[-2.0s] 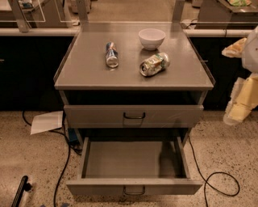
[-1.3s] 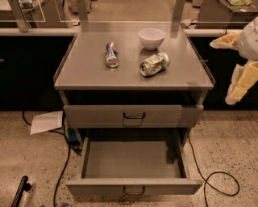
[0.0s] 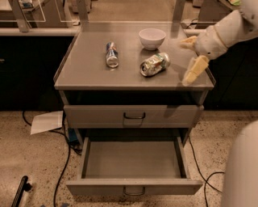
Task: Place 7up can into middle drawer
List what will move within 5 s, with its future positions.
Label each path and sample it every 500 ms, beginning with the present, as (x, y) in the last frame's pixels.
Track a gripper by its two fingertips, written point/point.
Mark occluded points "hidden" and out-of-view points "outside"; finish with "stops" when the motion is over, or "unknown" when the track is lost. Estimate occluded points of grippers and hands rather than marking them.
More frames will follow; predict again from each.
crumpled 7up can: (155, 64) (155, 64) (155, 64) (155, 64) (155, 64) (155, 64) (153, 64) (150, 64) (153, 62) (164, 54) (187, 31)
robot gripper with yellow fingers: (179, 44)/(185, 83) (167, 43)/(171, 80) (168, 43)/(171, 81) (166, 44)/(169, 81) (161, 44)/(166, 80) (158, 45)/(163, 78) (157, 50)/(160, 74) (156, 53)/(158, 71) (158, 52)/(160, 69) (170, 43)/(169, 61) (198, 20)/(192, 42)

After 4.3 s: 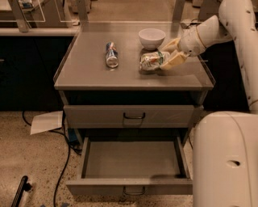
crumpled 7up can: (156, 61) (179, 39) (190, 27) (193, 20) (191, 31) (186, 50) (181, 68) (177, 79) (175, 81) (174, 104) (173, 120)
robot gripper with yellow fingers: (160, 51)/(162, 68) (188, 28)/(184, 49) (201, 15)/(193, 40) (206, 9)/(196, 36) (204, 21)/(192, 47) (200, 43)/(186, 65) (196, 65)/(180, 83) (192, 77)/(176, 93) (190, 79)/(174, 95) (188, 104)/(172, 116) (185, 122)/(170, 131)

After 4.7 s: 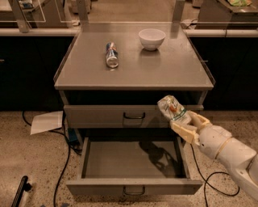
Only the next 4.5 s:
crumpled 7up can: (174, 111) (172, 124) (171, 137) (170, 146) (167, 146) (164, 148) (160, 151) (157, 152) (158, 154) (159, 156)
robot gripper with yellow fingers: (187, 113)/(171, 123) (184, 127)/(170, 135) (181, 140)/(168, 148) (181, 148)/(168, 155) (177, 148)/(165, 154) (173, 150)/(162, 155) (168, 151)/(159, 156) (164, 152)/(156, 157) (164, 152)/(154, 158) (164, 152)/(152, 160)

